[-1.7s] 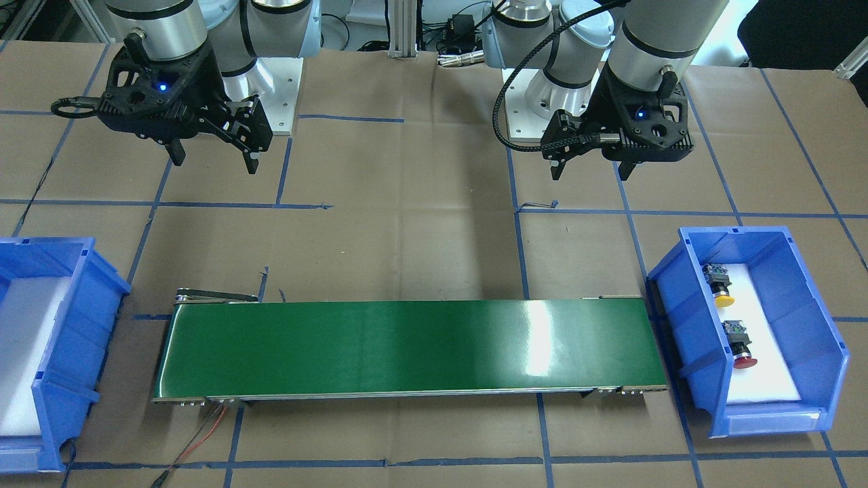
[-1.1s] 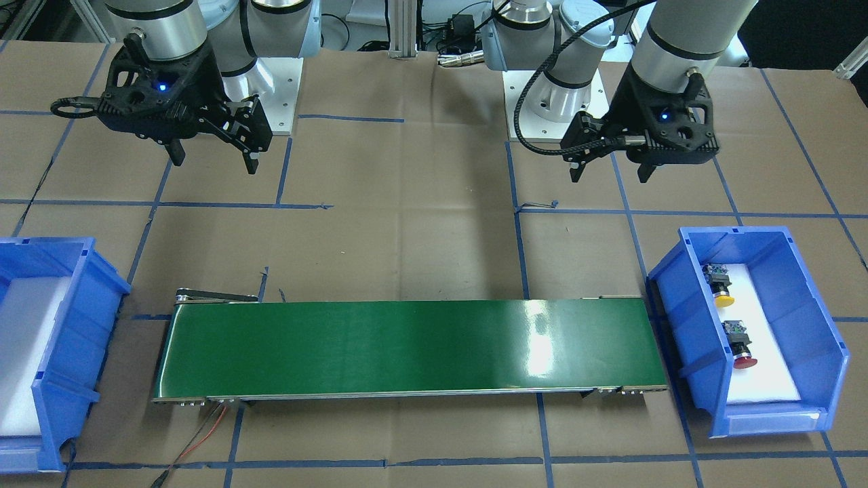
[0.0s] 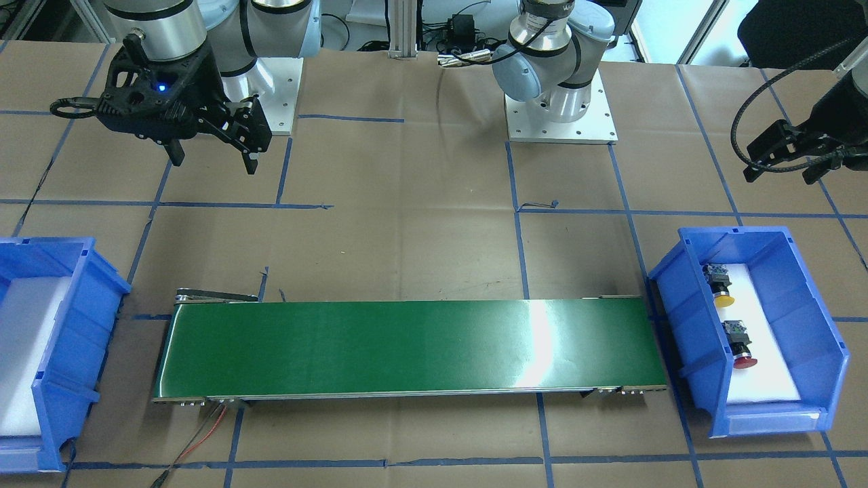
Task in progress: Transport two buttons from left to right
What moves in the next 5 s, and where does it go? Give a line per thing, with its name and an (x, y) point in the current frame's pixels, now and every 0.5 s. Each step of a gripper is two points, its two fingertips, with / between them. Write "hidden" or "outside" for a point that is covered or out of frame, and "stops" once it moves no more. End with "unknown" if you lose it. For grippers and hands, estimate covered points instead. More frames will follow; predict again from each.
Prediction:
yellow push button: (720, 285) (720, 285) (720, 285) (720, 285) (720, 285) (721, 285) (730, 283) (769, 275) (773, 282) (728, 297) (653, 317)
robot's left gripper: (802, 181)/(747, 179) (781, 224)/(730, 223) (766, 258)/(717, 257) (751, 278)/(705, 276) (740, 287)/(695, 286) (735, 289)/(699, 288) (738, 290)/(718, 291) (793, 273)/(771, 273) (813, 270)/(788, 271) (714, 300)/(688, 303) (618, 325)/(593, 328)

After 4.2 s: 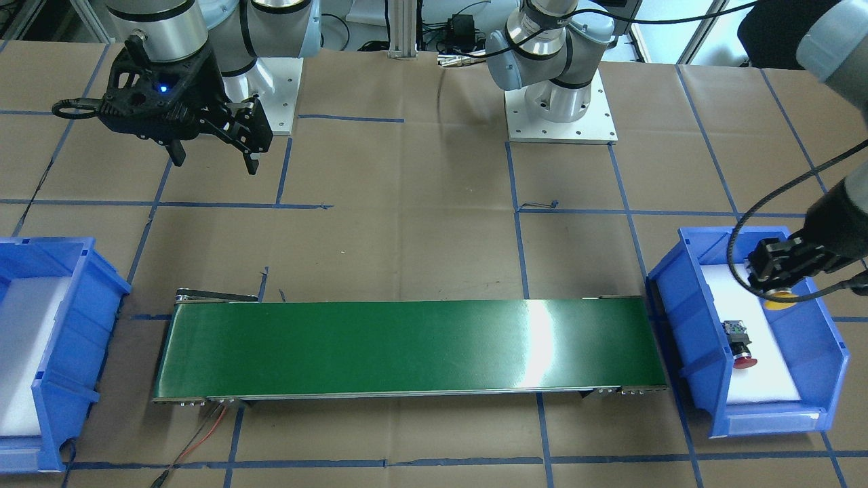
yellow push button: (774, 285) (699, 305) (624, 325) (582, 335) (573, 336) (564, 337) (553, 338) (538, 338) (524, 338) (511, 338) (499, 338)
robot's left gripper: (784, 282)/(759, 284) (669, 310)/(644, 313) (605, 330)/(581, 332) (595, 337)/(572, 339) (591, 337)/(568, 339) (622, 332)/(570, 338) (656, 298)/(597, 304) (715, 288)/(655, 294) (806, 277)/(748, 281) (823, 273)/(768, 273) (801, 302)/(749, 301)

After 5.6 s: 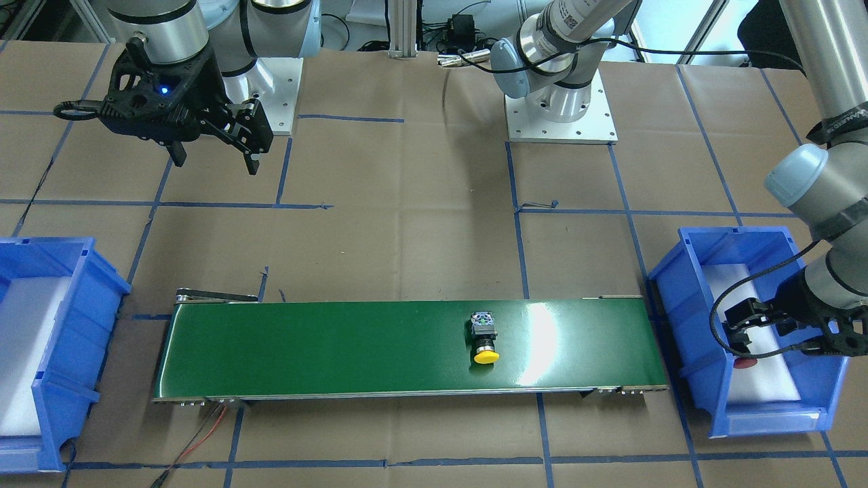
yellow push button: (484, 338) (471, 338) (459, 339) (447, 339) (436, 339) (423, 339) (411, 340) (399, 340) (386, 340) (374, 340) (361, 340)
red push button: (739, 344) (740, 344) (740, 344) (757, 333) (774, 320) (741, 318) (708, 315) (658, 323) (619, 332) (610, 335) (600, 338)
robot's left gripper: (776, 331)/(728, 331) (761, 337)/(714, 337) (749, 341)/(720, 341) (760, 340)/(738, 341) (783, 307)/(760, 307) (782, 293)/(758, 293) (731, 303)/(706, 302) (656, 312)/(631, 313) (620, 324)/(597, 325) (612, 327)/(590, 328) (613, 332)/(588, 332)
robot's right gripper: (251, 171)/(185, 163) (252, 171)/(185, 163) (251, 171)/(185, 163) (251, 171)/(185, 163) (251, 171)/(185, 163) (252, 172)/(186, 164) (253, 180)/(187, 172) (254, 180)/(188, 172) (257, 189)/(192, 182) (261, 227)/(197, 220) (281, 268)/(220, 265)

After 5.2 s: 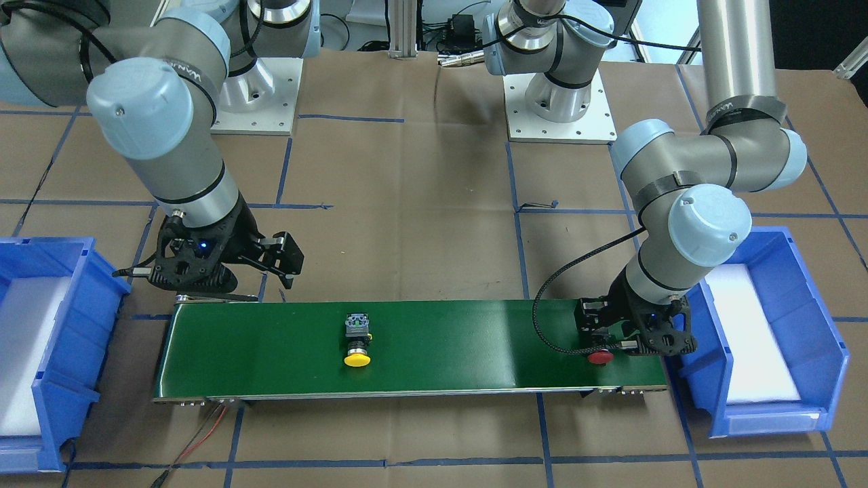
yellow push button: (357, 340) (347, 340) (335, 340) (324, 341) (314, 342) (306, 342) (298, 342) hidden hidden (0, 319) (20, 313)
red push button: (597, 339) (587, 339) (575, 339) (565, 339) (555, 339) (545, 340) (535, 340) (523, 340) (510, 340) (493, 340) (481, 341)
robot's left gripper: (619, 331)/(587, 332) (646, 311)/(591, 315) (626, 249)/(565, 252) (626, 219)/(564, 220) (631, 216)/(568, 218) (631, 214)/(567, 216) stops
robot's right gripper: (285, 281)/(226, 278) (288, 309)/(229, 305) (292, 337)/(234, 333) (311, 342)/(256, 337) (328, 339)/(275, 336) (327, 337)/(280, 334) (291, 336)/(266, 335) (136, 341)/(105, 340) outside (10, 314)/outside (52, 300)/(28, 301)

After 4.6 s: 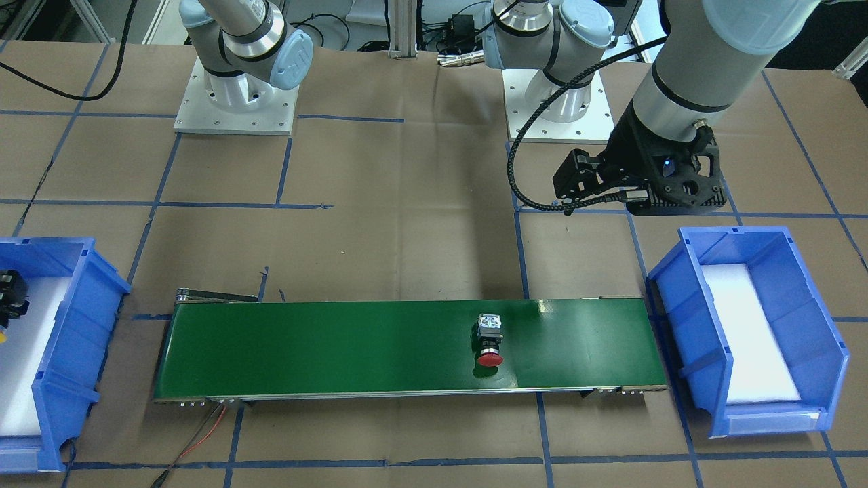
yellow push button: (0, 319) (26, 311) (44, 307) stops
red push button: (490, 340) (478, 341) (466, 342) (453, 342) (440, 342) (426, 342) (414, 342) (402, 342) (389, 343) (373, 343) (356, 344)
robot's right gripper: (18, 310)/outside (57, 299)/(33, 300) (64, 300)/(41, 301) (61, 300)/(9, 302) (19, 297)/outside (94, 273)/(23, 265) (219, 259)/(152, 251) (239, 265)/(175, 258) (244, 280)/(182, 274) (251, 288)/(189, 282) (252, 297)/(191, 292)

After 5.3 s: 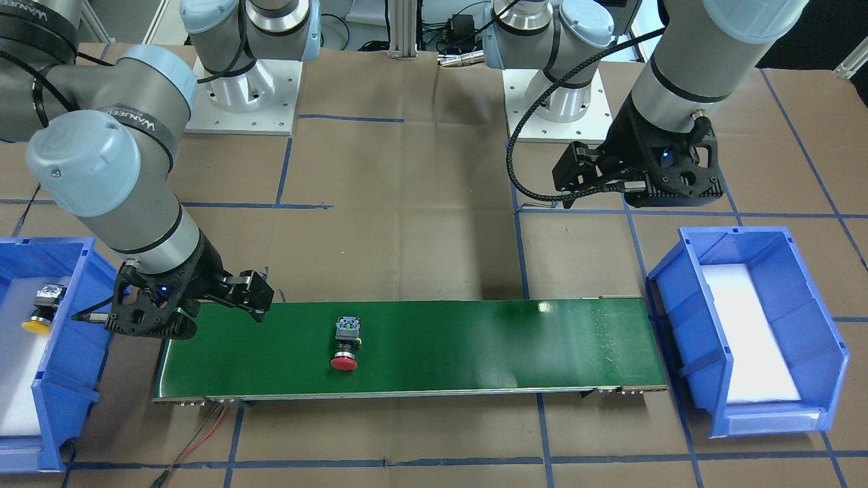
red push button: (346, 344) (332, 345) (318, 345) (305, 346) (260, 341) (213, 336) hidden hidden (1, 368) (9, 378) (16, 388)
robot's right gripper: (257, 313)/(198, 308) (291, 318)/(234, 315) (323, 326)/(268, 322) (329, 336)/(277, 333) (314, 322)/(286, 321) (220, 313)/(193, 312) (38, 327)/(2, 330) outside (17, 358)/outside (33, 359)/(5, 363) (36, 363)/outside

